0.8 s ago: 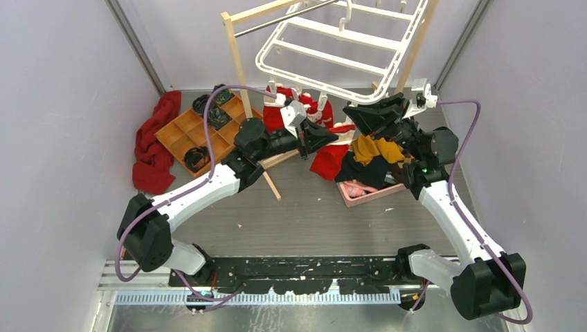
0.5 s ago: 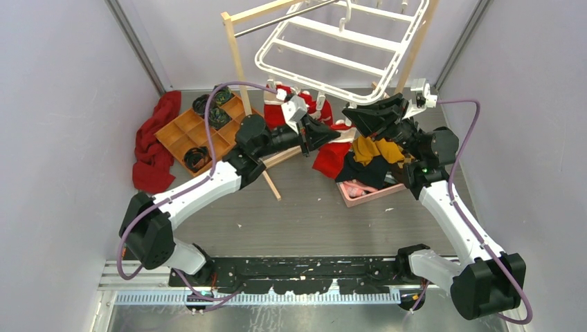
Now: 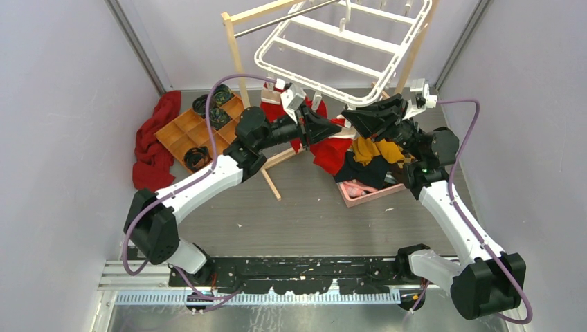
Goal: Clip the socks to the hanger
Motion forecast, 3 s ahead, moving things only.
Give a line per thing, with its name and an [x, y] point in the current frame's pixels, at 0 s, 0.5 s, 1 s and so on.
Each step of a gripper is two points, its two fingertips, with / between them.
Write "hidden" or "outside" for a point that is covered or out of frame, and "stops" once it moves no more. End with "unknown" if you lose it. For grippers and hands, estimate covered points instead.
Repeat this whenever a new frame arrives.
red sock with white cuff: [334, 149] [334, 145] [333, 143] [337, 140] [342, 135] stops
robot's left gripper: [340, 126]/[341, 127] [341, 122]/[341, 122] [341, 121]/[341, 121] [324, 106]/[329, 113] [283, 124]/[297, 139] [232, 158]/[258, 167] [191, 132]/[220, 125]
robot's right gripper: [343, 110]/[346, 105] [342, 112]/[345, 106] [340, 119]/[347, 104] [347, 156]/[361, 128] [381, 152]/[409, 149] [432, 128]/[462, 142] [448, 99]/[480, 117]

